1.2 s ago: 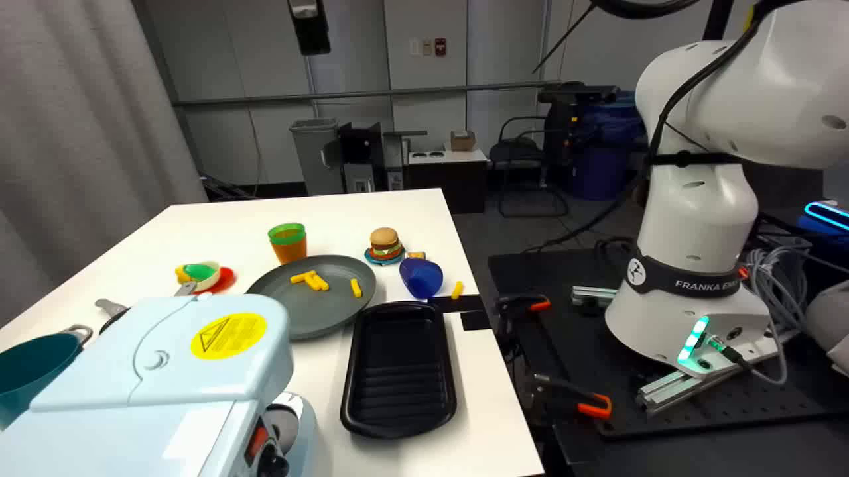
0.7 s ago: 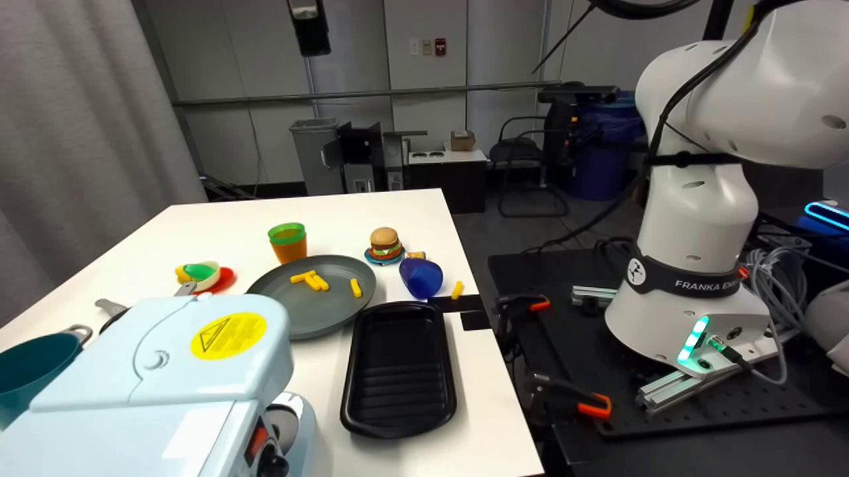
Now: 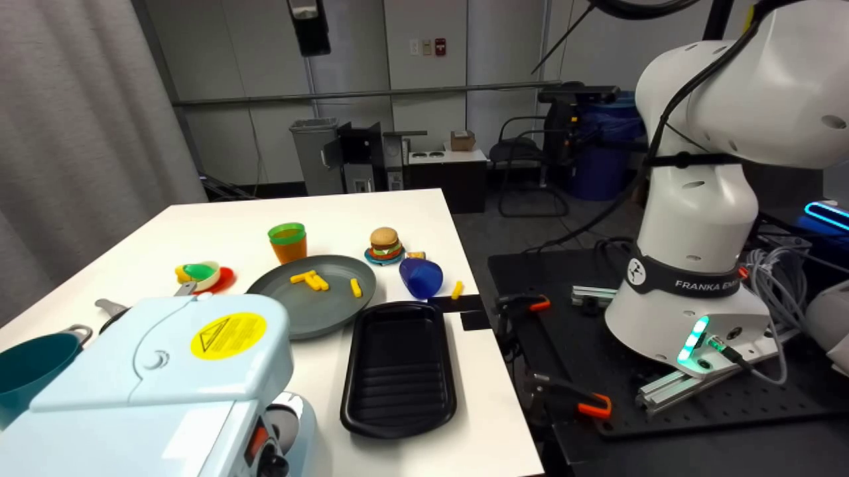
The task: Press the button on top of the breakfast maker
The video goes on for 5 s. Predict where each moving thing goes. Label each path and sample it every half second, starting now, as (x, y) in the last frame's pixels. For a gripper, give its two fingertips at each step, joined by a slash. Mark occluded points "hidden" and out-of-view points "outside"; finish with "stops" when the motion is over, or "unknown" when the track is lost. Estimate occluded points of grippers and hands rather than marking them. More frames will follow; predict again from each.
gripper: (316, 31)/(316, 51) (317, 32)/(316, 53) (320, 52)/(321, 71) (307, 87)/(307, 93) (268, 122)/(268, 123) (225, 162)/(225, 162) (177, 199)/(177, 200) (145, 244)/(144, 245) (146, 288)/(145, 289) (151, 311)/(150, 312) (134, 322)/(133, 323)

